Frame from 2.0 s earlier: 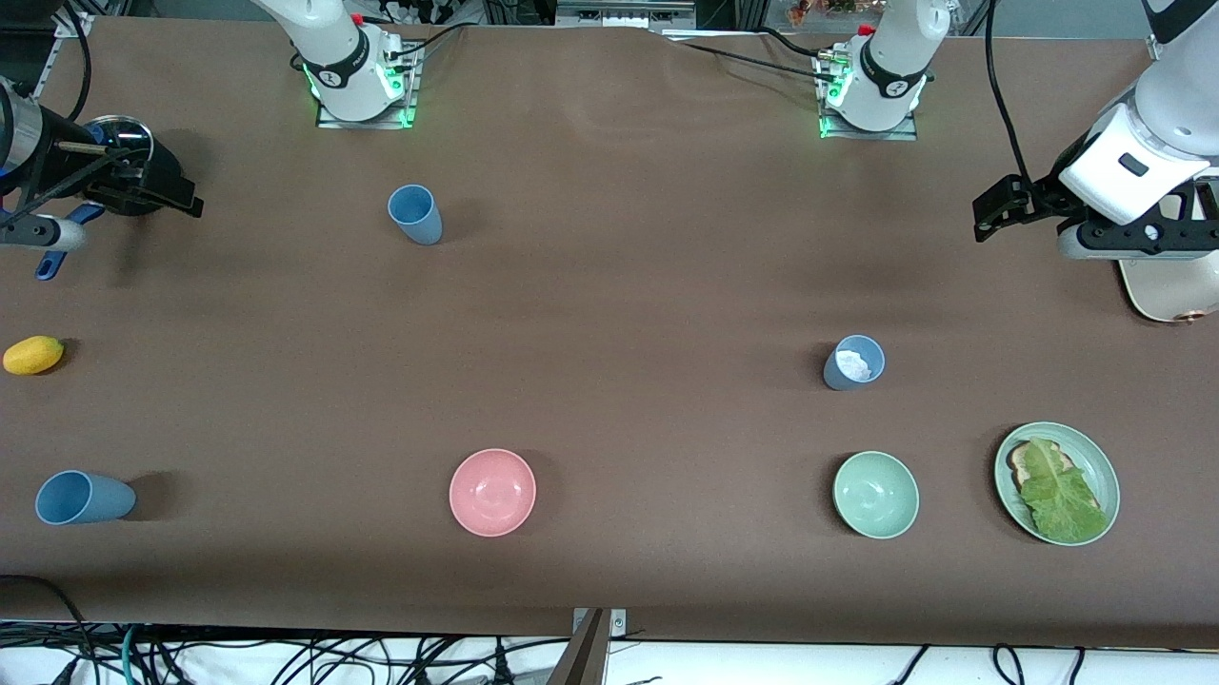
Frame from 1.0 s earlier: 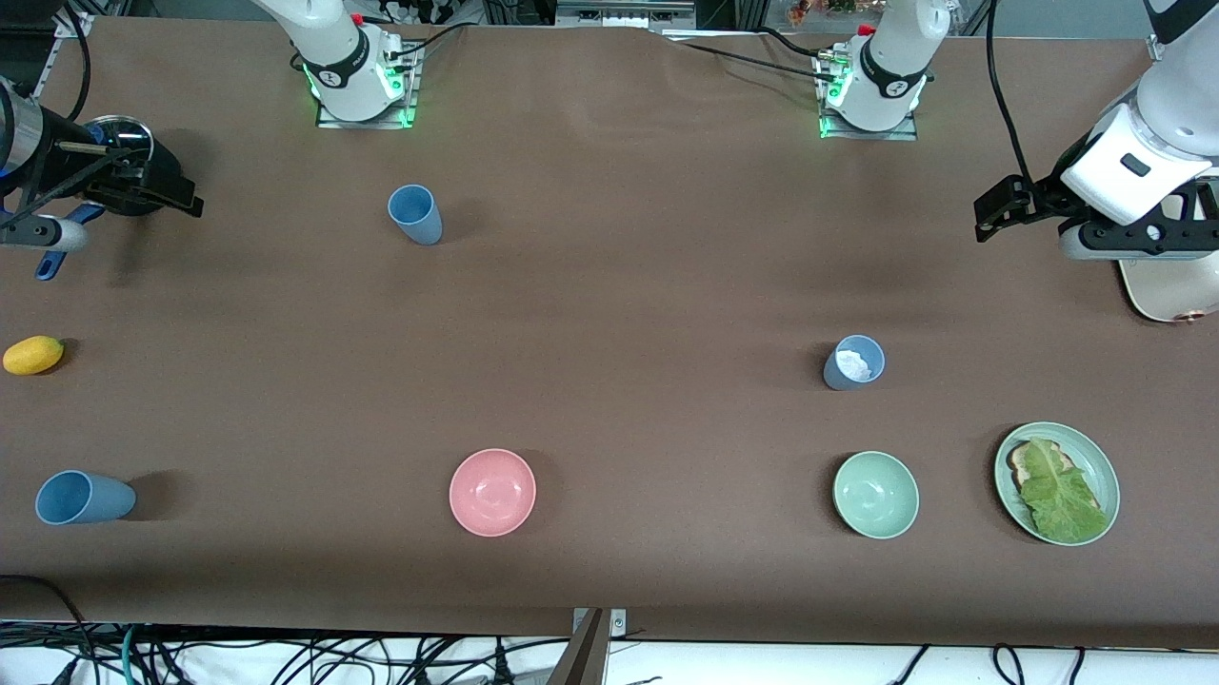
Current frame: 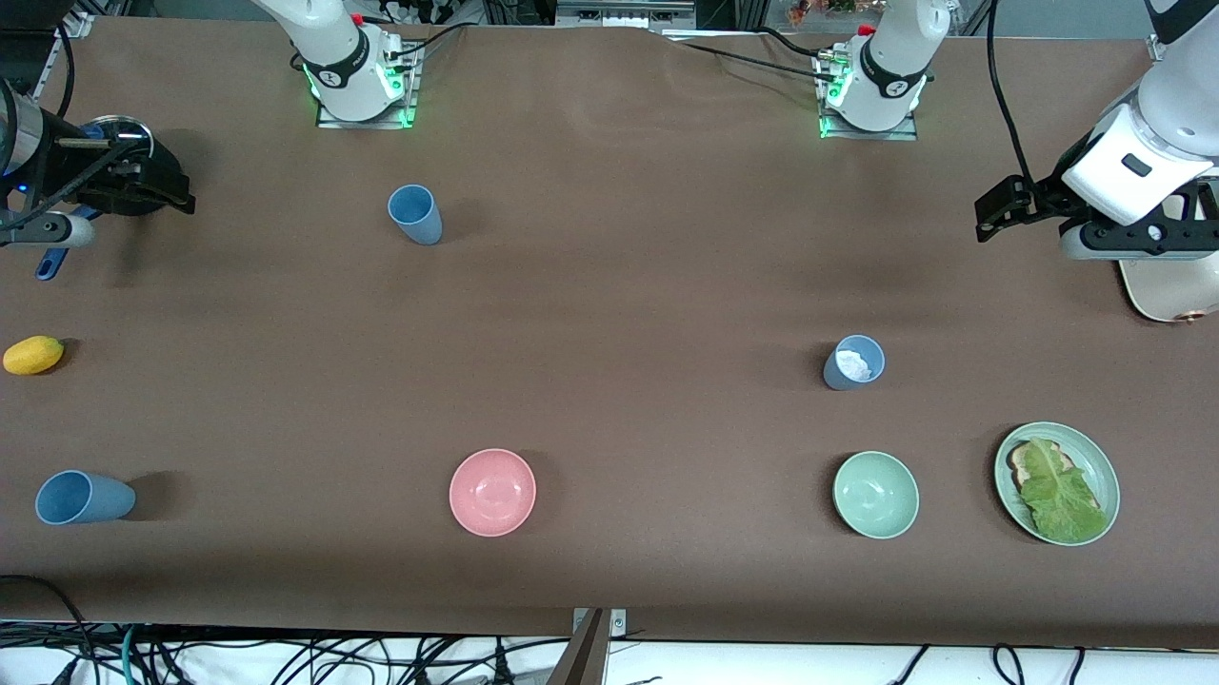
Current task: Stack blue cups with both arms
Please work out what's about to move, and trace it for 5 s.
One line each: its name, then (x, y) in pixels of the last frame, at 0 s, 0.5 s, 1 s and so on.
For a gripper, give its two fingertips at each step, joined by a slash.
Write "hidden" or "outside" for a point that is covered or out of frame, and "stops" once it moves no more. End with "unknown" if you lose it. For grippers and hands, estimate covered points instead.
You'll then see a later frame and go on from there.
blue cup with white inside: (853, 362) (853, 362) (853, 362) (853, 362) (853, 362) (853, 362) (853, 362) (853, 362) (830, 365) (804, 365) hidden
robot's left gripper: (981, 234)/(1058, 235) (982, 234)/(1058, 235) (982, 234)/(1058, 235) (973, 244)/(1048, 244) (939, 282)/(1007, 287) (895, 343)/(954, 349) (859, 360)/(910, 367) (869, 363)/(882, 365) (865, 368)/(866, 368) (775, 347)/(775, 347) (673, 296)/(673, 296)

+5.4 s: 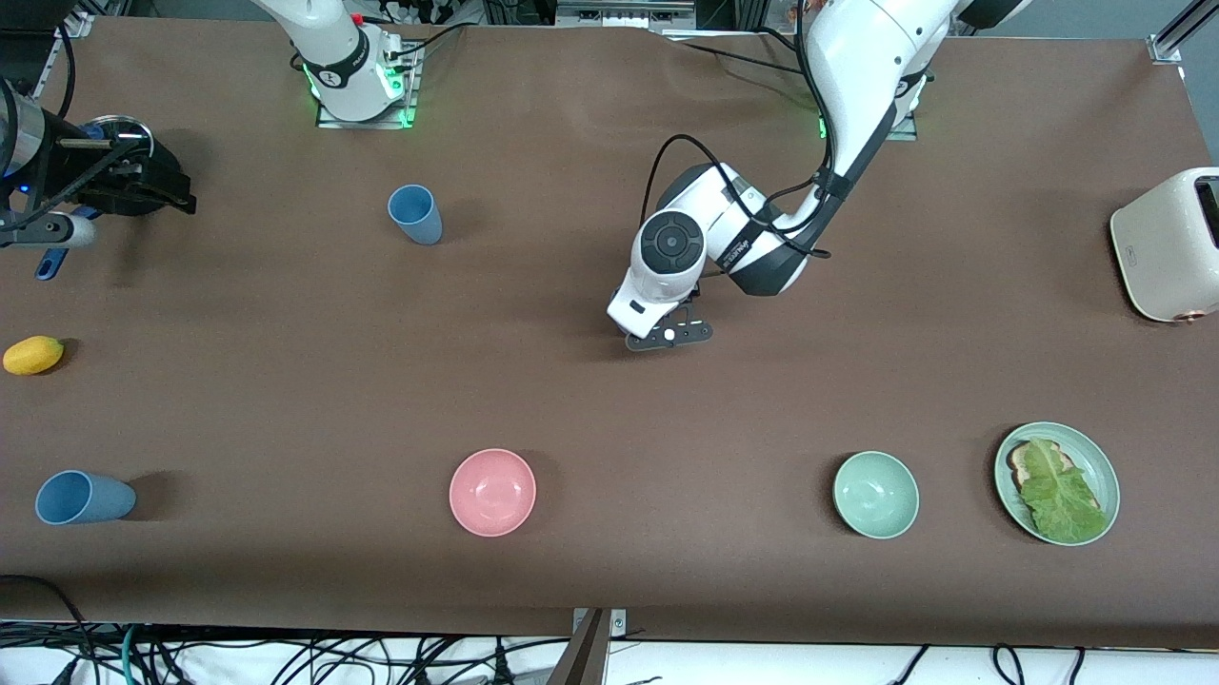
robot's left gripper: (653, 302)/(655, 302) (635, 310)/(676, 304) (735, 308)/(798, 309) (894, 304)/(963, 312) (997, 284)/(1069, 290) (988, 273)/(1062, 279) stops
robot's right gripper: (118, 207)/(192, 207) (118, 207)/(192, 207) (118, 210)/(192, 210) (150, 232)/(220, 233) (196, 236)/(265, 232) (300, 248)/(360, 241) (336, 217)/(391, 213) (344, 213)/(395, 210) (351, 214)/(397, 212) (367, 214)/(406, 214) (380, 215)/(407, 215)

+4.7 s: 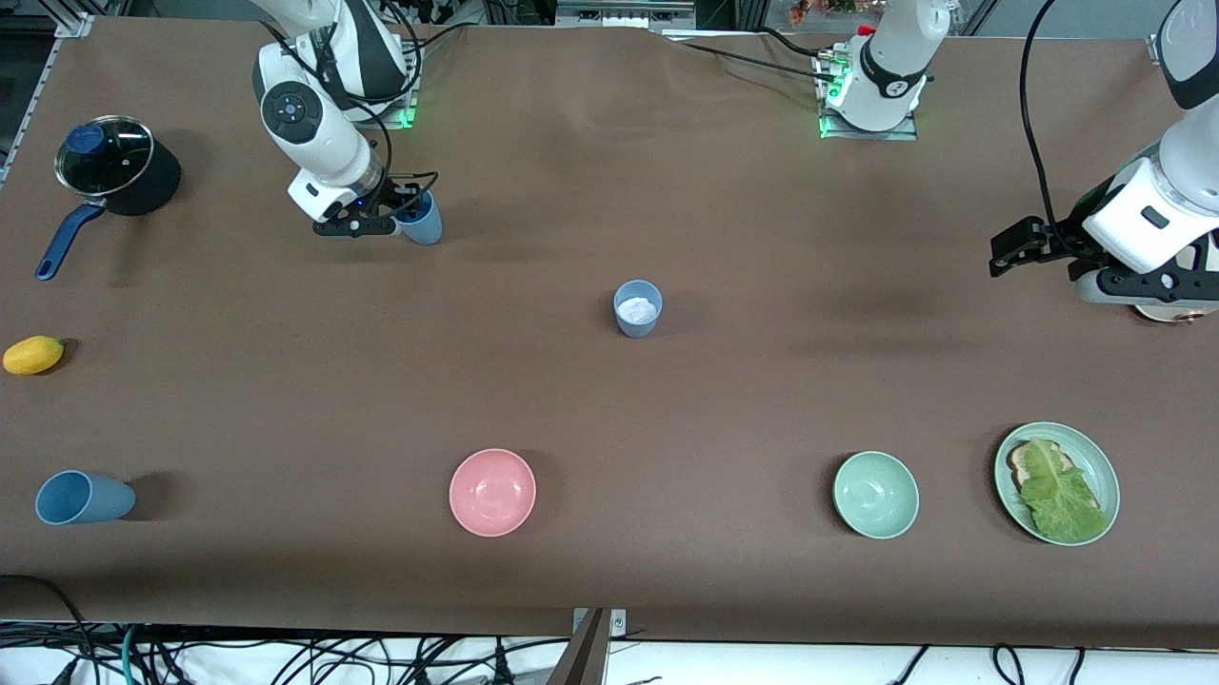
plain blue cup: (415, 213) (416, 214) (427, 221) (438, 229) (517, 234) (604, 245) (634, 254) (636, 264) (636, 281) (636, 290) (637, 294)
robot's right gripper: (376, 214)/(411, 214) (386, 216)/(402, 216) (392, 218)/(394, 218) (406, 225)/(408, 225) (491, 227)/(493, 228) (586, 232)/(588, 233) (611, 245)/(614, 246) (610, 254)/(612, 255) (612, 266)/(614, 267) (608, 275)/(610, 275) (603, 273)/(619, 280)

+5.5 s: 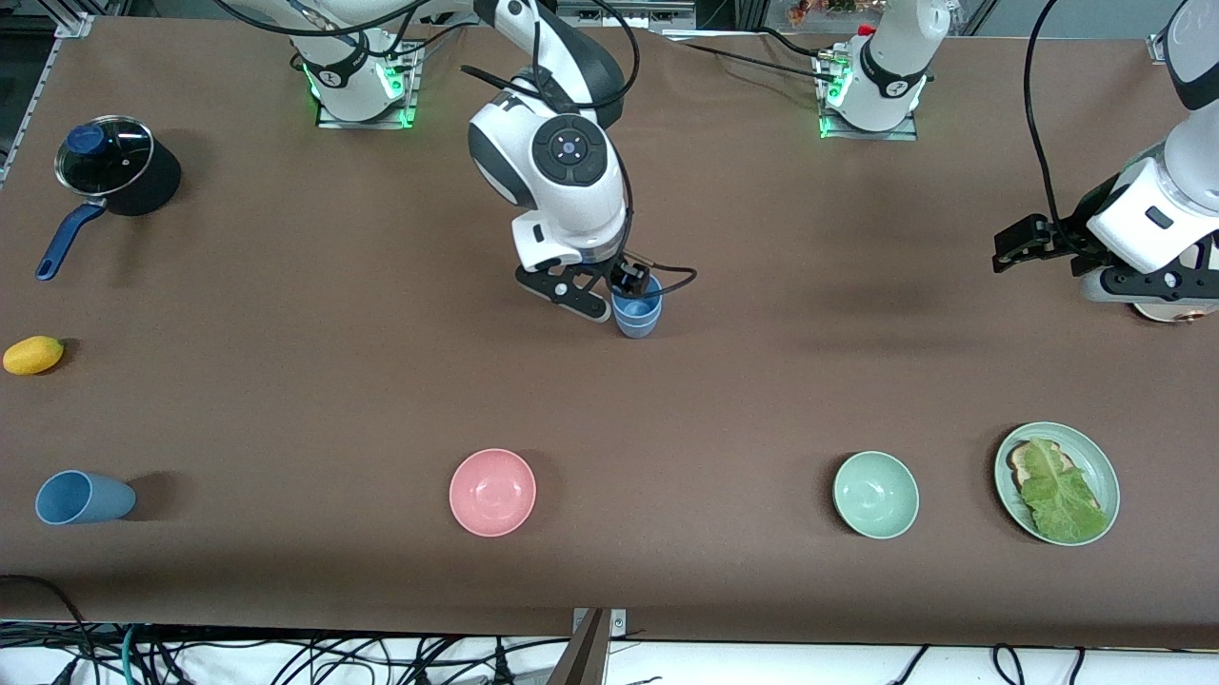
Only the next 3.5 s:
robot's right gripper: (580, 272)/(624, 293) (489, 290)/(546, 314) (343, 298)/(409, 316) (175, 248)/(245, 254) (137, 220)/(208, 222) (130, 225)/(200, 229) (117, 223)/(189, 228) (115, 217)/(187, 222)

